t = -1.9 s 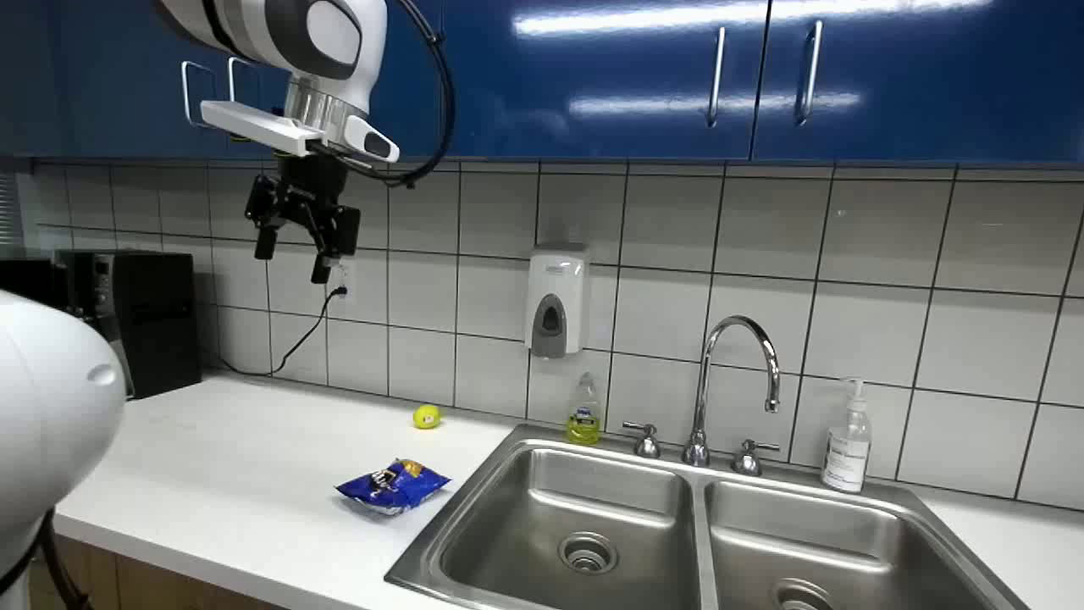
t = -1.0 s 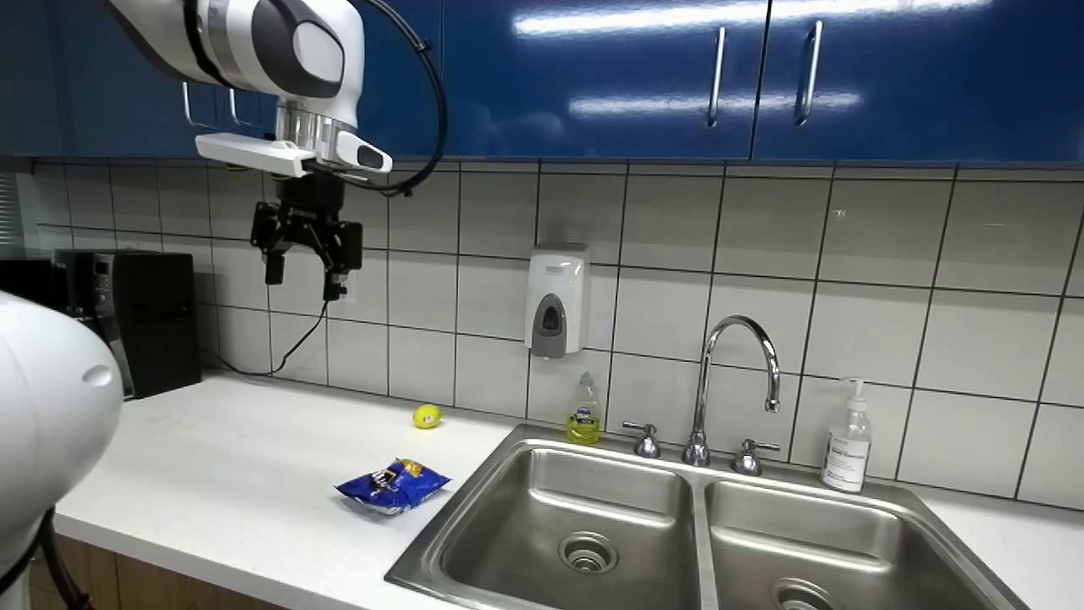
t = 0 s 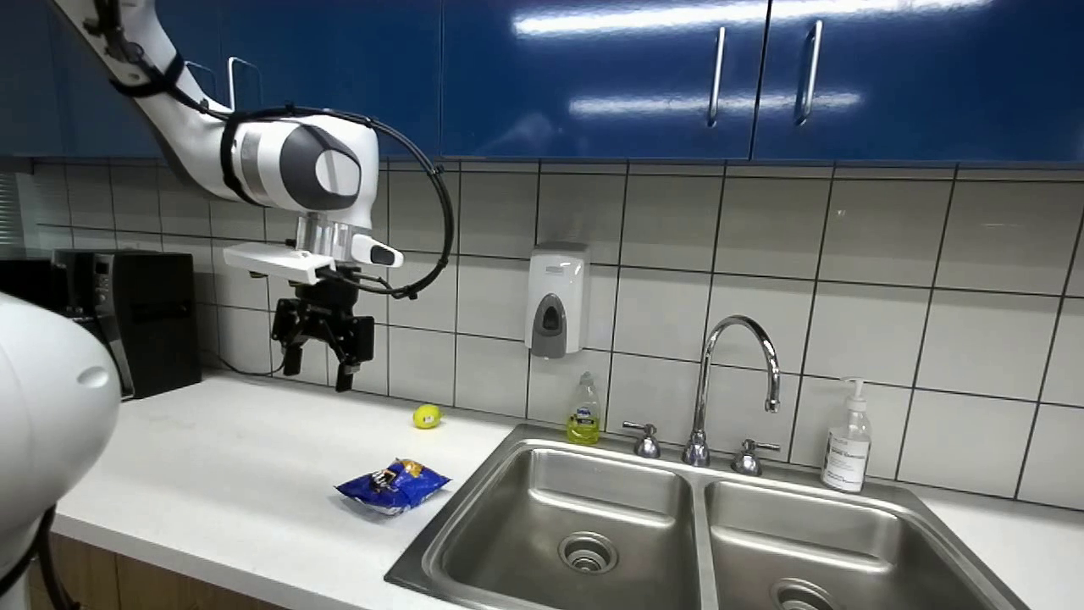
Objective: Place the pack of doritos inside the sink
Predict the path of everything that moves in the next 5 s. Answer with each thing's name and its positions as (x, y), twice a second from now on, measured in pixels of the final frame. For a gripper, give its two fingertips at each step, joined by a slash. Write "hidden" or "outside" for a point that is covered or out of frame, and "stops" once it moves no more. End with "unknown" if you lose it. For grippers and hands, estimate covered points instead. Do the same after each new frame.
blue Doritos bag: (393, 486) (393, 486) (393, 486) (393, 486) (393, 486) (393, 486) (393, 486) (392, 485) (392, 484) (394, 477) (399, 462)
gripper: (344, 389)/(293, 376) (365, 424)/(318, 409) (378, 451)/(334, 436) (386, 469)/(344, 454) (398, 480)/(357, 464) (404, 483)/(364, 467) (403, 486)/(369, 473) (392, 485)/(381, 481) (390, 475)/(389, 475) (391, 470)/(391, 470) (395, 452)/(394, 452)

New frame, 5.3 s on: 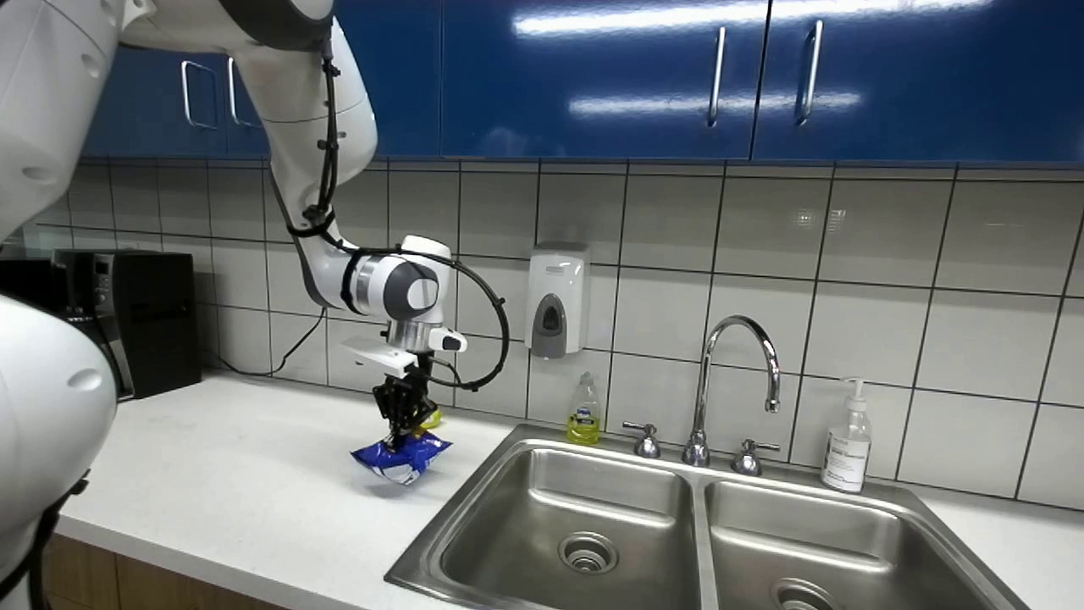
blue Doritos bag: (401, 454) (443, 454) (489, 466) (528, 495) (552, 539) (559, 570) (559, 581) stops
gripper: (398, 447)/(397, 446) (437, 446)/(436, 446) (485, 457)/(485, 456) (523, 478)/(522, 477) (549, 527)/(548, 527) (554, 567)/(553, 566) (558, 577)/(551, 568) (567, 565)/(542, 538) (555, 533)/(521, 505) (533, 515)/(488, 494) (487, 509)/(437, 488)

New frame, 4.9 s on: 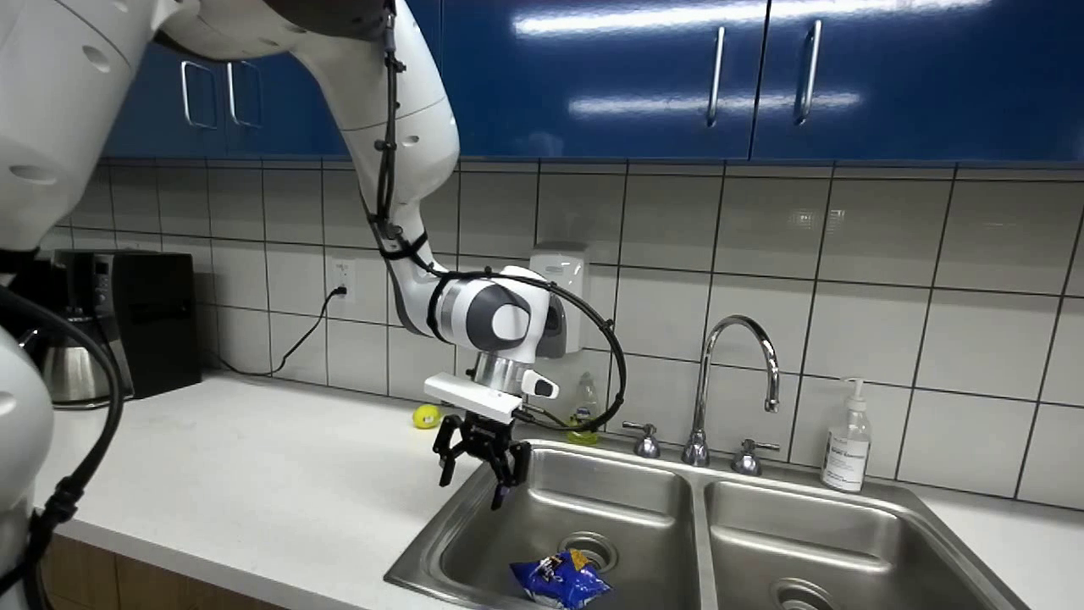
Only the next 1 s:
gripper: (495, 509)/(446, 488) (441, 506)/(385, 485) (407, 490)/(347, 469)

